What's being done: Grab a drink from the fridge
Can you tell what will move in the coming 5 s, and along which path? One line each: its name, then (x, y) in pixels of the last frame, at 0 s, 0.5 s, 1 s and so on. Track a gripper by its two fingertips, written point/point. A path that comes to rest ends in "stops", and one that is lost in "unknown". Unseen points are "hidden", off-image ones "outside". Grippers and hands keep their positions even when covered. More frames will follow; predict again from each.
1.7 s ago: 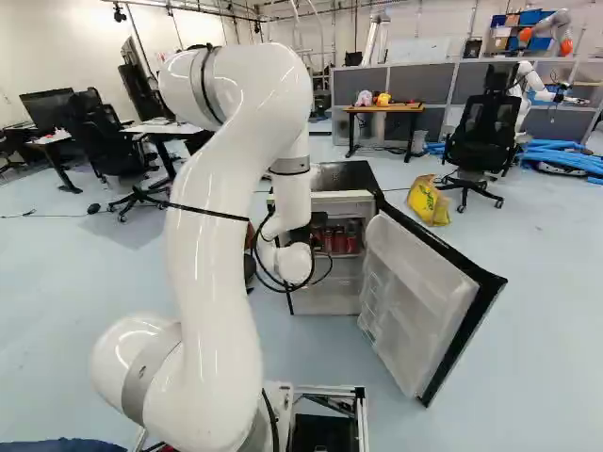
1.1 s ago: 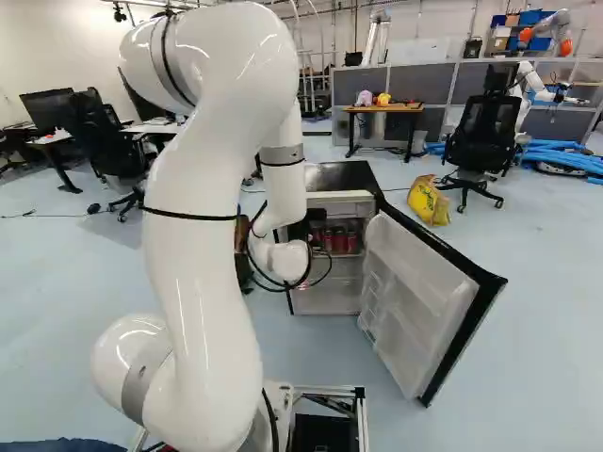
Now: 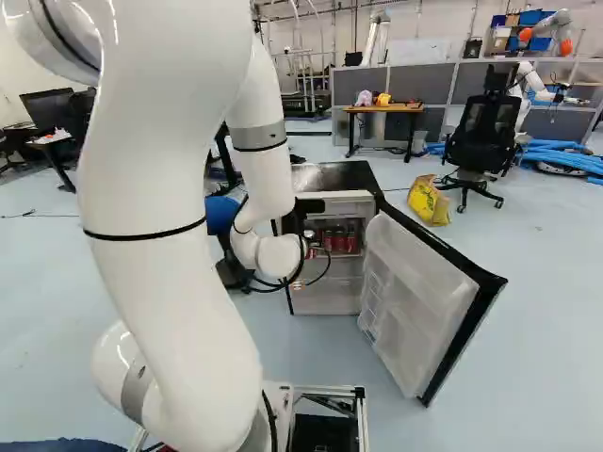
red soda can: (309, 244) (308, 241) (307, 235) (306, 227) (306, 219) (308, 212) (310, 204) (311, 198) (312, 192) (311, 187) (308, 181)
black gripper with red fingertips: (301, 238)/(318, 238) (300, 235)/(318, 235) (299, 230)/(317, 230) (298, 220)/(317, 220) (298, 212)/(317, 212) (298, 205)/(317, 205) (300, 197)/(319, 197) (302, 190)/(320, 190) (302, 183)/(321, 183) (302, 177)/(321, 177) (299, 171)/(318, 171)

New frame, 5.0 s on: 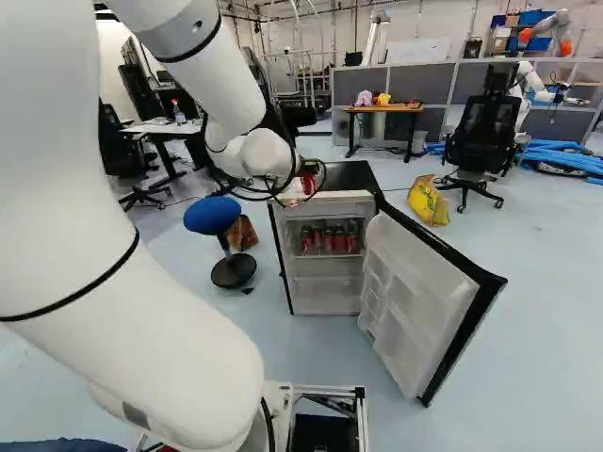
red soda can: (308, 181) (305, 177) (303, 174) stops
black gripper with red fingertips: (299, 171)/(318, 171) (297, 168)/(315, 168) (295, 165)/(313, 165) (295, 162)/(313, 162) (296, 161)/(312, 161) (296, 161)/(312, 161) (296, 162)/(313, 162) (288, 163)/(320, 163) (287, 165)/(326, 167) (296, 167)/(336, 170) (304, 169)/(346, 174)

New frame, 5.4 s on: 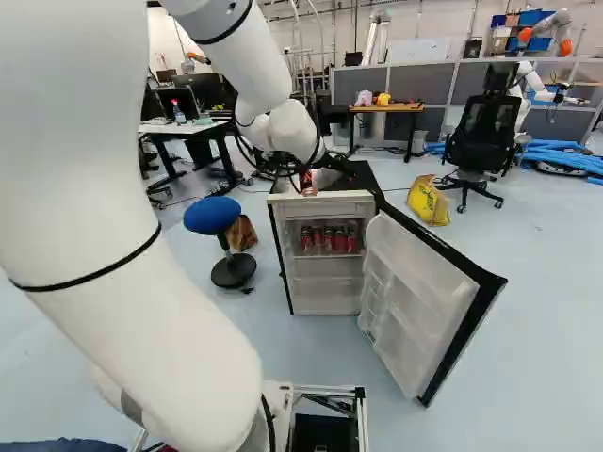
black gripper with red fingertips: (311, 170)/(354, 177) (324, 176)/(368, 186) (336, 183)/(378, 198) (350, 190)/(391, 208) (367, 193)/(408, 213) (385, 194)/(427, 216) (402, 195)/(446, 218) (420, 198)/(462, 224) (432, 199)/(477, 226) (439, 203)/(485, 230) (437, 212)/(482, 241)

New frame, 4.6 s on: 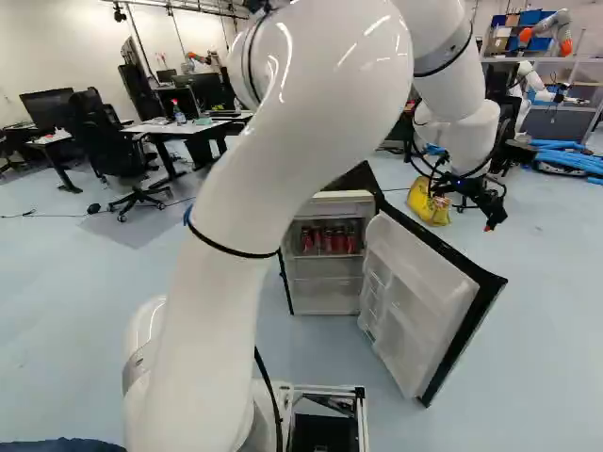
black fridge door with white shelves: (424, 300) (424, 300) (424, 300) (424, 300) (424, 300) (419, 303) (406, 306) (387, 305) (368, 304) (350, 299) (340, 296)
black gripper with red fingertips: (440, 203)/(486, 231) (436, 215)/(481, 244) (432, 222)/(475, 250) (427, 228)/(469, 256) (423, 229)/(466, 258) (418, 232)/(460, 261) (411, 236)/(452, 263) (401, 238)/(442, 266) (391, 241)/(432, 269) (378, 243)/(417, 272) (362, 248)/(401, 275)

